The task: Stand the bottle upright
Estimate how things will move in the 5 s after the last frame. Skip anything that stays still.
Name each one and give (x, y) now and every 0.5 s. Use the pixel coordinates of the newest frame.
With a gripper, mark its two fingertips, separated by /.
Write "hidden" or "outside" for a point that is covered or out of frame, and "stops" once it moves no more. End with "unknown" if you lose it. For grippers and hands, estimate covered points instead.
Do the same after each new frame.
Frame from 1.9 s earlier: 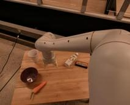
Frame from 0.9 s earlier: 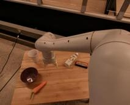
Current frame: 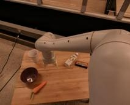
robot's right gripper: (44, 69)/(57, 68) (44, 69)/(57, 68) (44, 69)/(57, 68) (44, 69)/(57, 68) (44, 69)/(57, 68) (44, 69)/(57, 68) (44, 69)/(57, 68) (46, 64)/(58, 65) (49, 61)/(60, 62) (55, 59)/(65, 60) (60, 59)/(70, 62)

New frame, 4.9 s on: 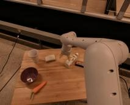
robot's right gripper: (59, 59)/(69, 61) (62, 58)/(71, 62) (62, 57)/(71, 61) (64, 58)/(73, 62) (64, 59)/(73, 63) (65, 61)/(74, 64) (65, 60)/(74, 63) (66, 59)/(75, 63) (67, 59)/(75, 62) (67, 59)/(76, 62) (69, 59)/(74, 61)

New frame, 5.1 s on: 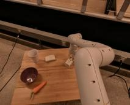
clear plastic bottle with white cap: (71, 60) (70, 60) (68, 58) (65, 56) (62, 55) (59, 55) (55, 55) (53, 56) (54, 57) (55, 58) (55, 58)
robot's right gripper: (70, 60)/(73, 61) (70, 59)/(70, 59) (68, 57)/(68, 57) (64, 54)/(64, 54) (60, 54)/(61, 54) (56, 54)/(56, 53) (51, 54)/(52, 53) (52, 57)/(52, 57) (51, 58)/(51, 57) (53, 57)/(53, 57) (54, 57)/(54, 56)

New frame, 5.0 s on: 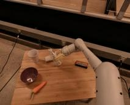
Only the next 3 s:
robot's right gripper: (54, 57)/(54, 56) (56, 57)/(55, 56) (56, 57)/(56, 56) (55, 57)/(55, 56) (55, 58)/(55, 57) (56, 58)/(56, 58) (56, 60)/(55, 56)

